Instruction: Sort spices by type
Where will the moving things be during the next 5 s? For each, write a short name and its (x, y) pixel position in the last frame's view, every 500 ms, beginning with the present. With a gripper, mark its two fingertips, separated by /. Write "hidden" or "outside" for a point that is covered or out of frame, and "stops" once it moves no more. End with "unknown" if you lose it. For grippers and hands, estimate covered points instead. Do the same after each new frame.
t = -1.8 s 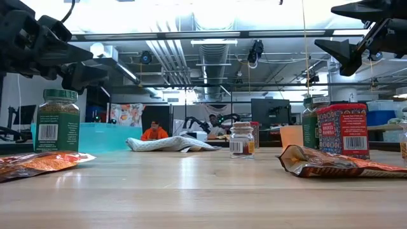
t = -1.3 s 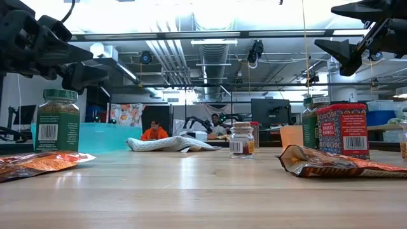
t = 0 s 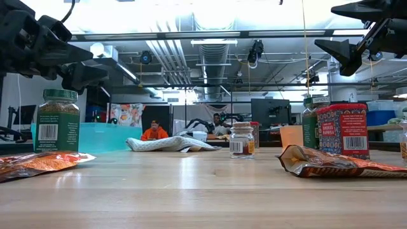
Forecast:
robot's left gripper: (105, 72)/(92, 57) (105, 72)/(92, 57) (105, 72)/(92, 57) (105, 72)/(92, 57) (105, 72)/(92, 57) (105, 72)/(92, 57) (105, 72)/(92, 56) (101, 8)/outside (114, 46)/(109, 18) (90, 31)/outside outside
robot's right gripper: (329, 19)/(315, 47) (329, 19)/(315, 47) (329, 19)/(315, 47) (329, 19)/(315, 47) (329, 19)/(315, 47) (329, 19)/(315, 47) (329, 19)/(315, 47) outside/(305, 22) (291, 35)/(293, 51) (298, 44)/(299, 57) (298, 44)/(300, 59)

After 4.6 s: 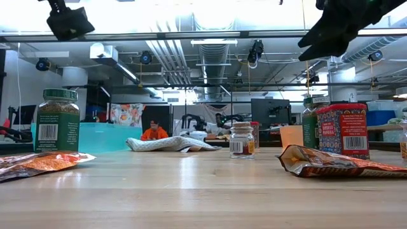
robot's left gripper: (93, 27)/outside outside (54, 19)/outside (18, 38)/(24, 8) outside outside/(6, 90) (17, 141)/(44, 134) (18, 150)/(45, 144) (26, 120)/(46, 106) outside outside
robot's right gripper: (299, 45)/(299, 58) (302, 40)/(300, 58) (302, 32)/(297, 52) (301, 31)/(297, 51) (301, 32)/(297, 52) (301, 31)/(297, 52) (301, 32)/(297, 52) (301, 32)/(297, 52) (301, 31)/(297, 52) (300, 33)/(297, 53) (301, 40)/(298, 58)

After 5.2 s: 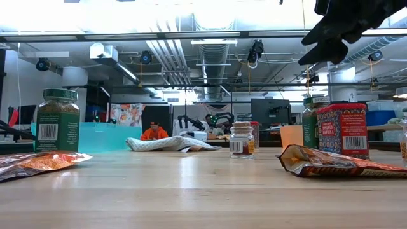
robot's left gripper: outside outside outside outside (71, 48)/(71, 48) (45, 73)/(45, 73) outside outside outside outside outside
robot's right gripper: (302, 44)/(299, 62) (302, 45)/(300, 63) (302, 45)/(300, 63) (302, 45)/(300, 64) (302, 46)/(300, 64) (304, 51)/(301, 69) (305, 54)/(302, 71) (305, 54)/(302, 72) (304, 53)/(301, 71) (304, 53)/(301, 70) (302, 50)/(300, 68)

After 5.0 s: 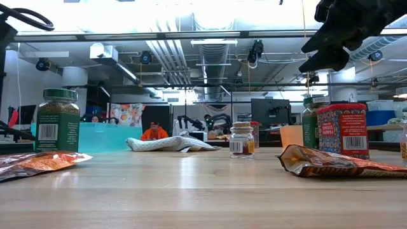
robot's left gripper: outside outside (37, 27)/(37, 27) outside outside outside outside outside (51, 43)/(51, 43) (55, 54)/(55, 54) (32, 87)/(4, 87)
robot's right gripper: (302, 50)/(300, 68) (302, 50)/(300, 68) (301, 48)/(299, 67) (301, 48)/(299, 67) (302, 52)/(300, 70) (302, 53)/(300, 71) (302, 53)/(300, 71) (299, 45)/(297, 66) (299, 45)/(297, 65) (298, 42)/(298, 66) (296, 2)/(290, 32)

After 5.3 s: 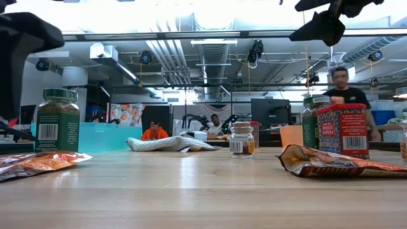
orange foil spice pouch: (33, 165) (34, 162) (35, 159) (37, 128) (39, 55) hidden hidden hidden hidden hidden hidden
robot's left gripper: (2, 113)/outside outside outside outside (5, 11)/(5, 11) outside outside outside outside outside outside
robot's right gripper: (296, 9)/(290, 37) (296, 9)/(290, 37) (296, 9)/(290, 37) (296, 10)/(291, 37) (296, 10)/(291, 37) (295, 13)/(290, 39) (294, 21)/(289, 45) (294, 21)/(289, 45) (294, 21)/(289, 45) (294, 21)/(289, 45) (279, 26)/(282, 47)

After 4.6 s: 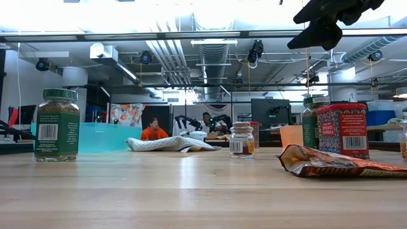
small glass spice jar with yellow label: (242, 140) (242, 140) (242, 140) (242, 140) (242, 140) (242, 140) (242, 140) (241, 139) (231, 96) (256, 78) (296, 103)
robot's left gripper: outside outside (106, 14)/(103, 12) (107, 29)/(104, 28) (107, 31)/(105, 30) (109, 30)/(107, 30) stops
robot's right gripper: (294, 21)/(289, 45) (273, 30)/(277, 49) (241, 52)/(250, 57) (239, 77)/(247, 78) (244, 94)/(243, 98) (240, 130)/(242, 127) (236, 135)/(238, 132) (239, 144)/(240, 141) (230, 98)/(230, 98) (255, 81)/(262, 81) (293, 109)/(303, 110)

